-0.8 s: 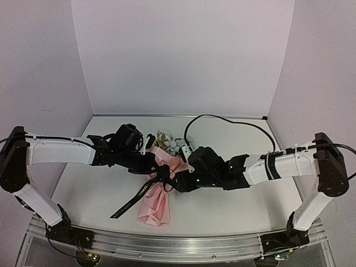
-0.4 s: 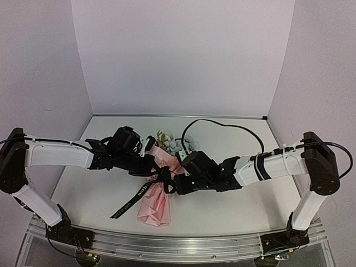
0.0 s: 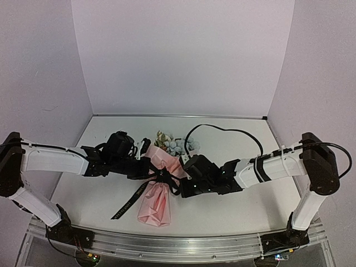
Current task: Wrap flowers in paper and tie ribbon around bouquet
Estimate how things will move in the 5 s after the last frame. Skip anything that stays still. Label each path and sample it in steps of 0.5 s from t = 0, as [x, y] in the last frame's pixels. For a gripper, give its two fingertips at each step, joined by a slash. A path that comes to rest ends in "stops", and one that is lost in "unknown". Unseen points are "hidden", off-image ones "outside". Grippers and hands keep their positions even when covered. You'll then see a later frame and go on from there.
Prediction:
pink wrapped bouquet: [164, 176] [163, 176] [162, 176] [162, 176] [167, 179] [171, 181] stops
black printed ribbon: [151, 184] [153, 183] [154, 185] [155, 188] [161, 188] [167, 188] [169, 189] stops
left gripper: [157, 172]/[156, 175] [152, 173]/[151, 176] [151, 175]/[149, 178] [151, 178]/[149, 180] [158, 177]/[156, 179] [165, 177]/[163, 179] [166, 179]/[164, 182] stops
right gripper: [172, 177]/[171, 184] [175, 181]/[175, 188] [178, 183]/[178, 188] [182, 185]/[182, 188] [188, 184]/[188, 187] [194, 183]/[194, 185] [195, 187]/[195, 190] [198, 189]/[200, 198] [197, 189]/[199, 199] stops

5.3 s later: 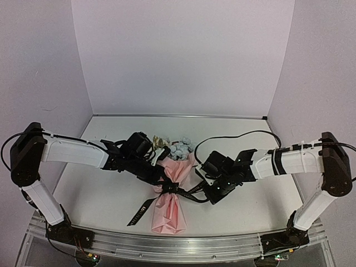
pink wrapped bouquet: [171, 182] [168, 183] [167, 184] [166, 183] [164, 183] [168, 180] [170, 177] [170, 175] [171, 177] stops
black printed ribbon: [171, 191] [169, 191] [168, 191] [168, 191] [166, 189] [171, 187] [174, 183] [176, 179] [177, 181] [178, 183] [181, 183]
left gripper: [168, 181]/[166, 183] [165, 179]/[163, 181] [163, 177]/[161, 179] [150, 177]/[149, 179] [130, 180]/[129, 182] [134, 182]/[133, 184] [134, 179]/[133, 181] [133, 175]/[132, 177] [133, 176]/[132, 178] [135, 178]/[134, 180] [136, 177]/[135, 179]
right gripper: [195, 191]/[197, 200] [193, 193]/[194, 197] [191, 194]/[192, 196] [192, 193]/[193, 196] [196, 191]/[196, 193] [209, 187]/[209, 189] [214, 182]/[214, 184] [218, 178]/[218, 181] [221, 181]/[221, 183] [222, 183]/[222, 185] [222, 184]/[222, 186]

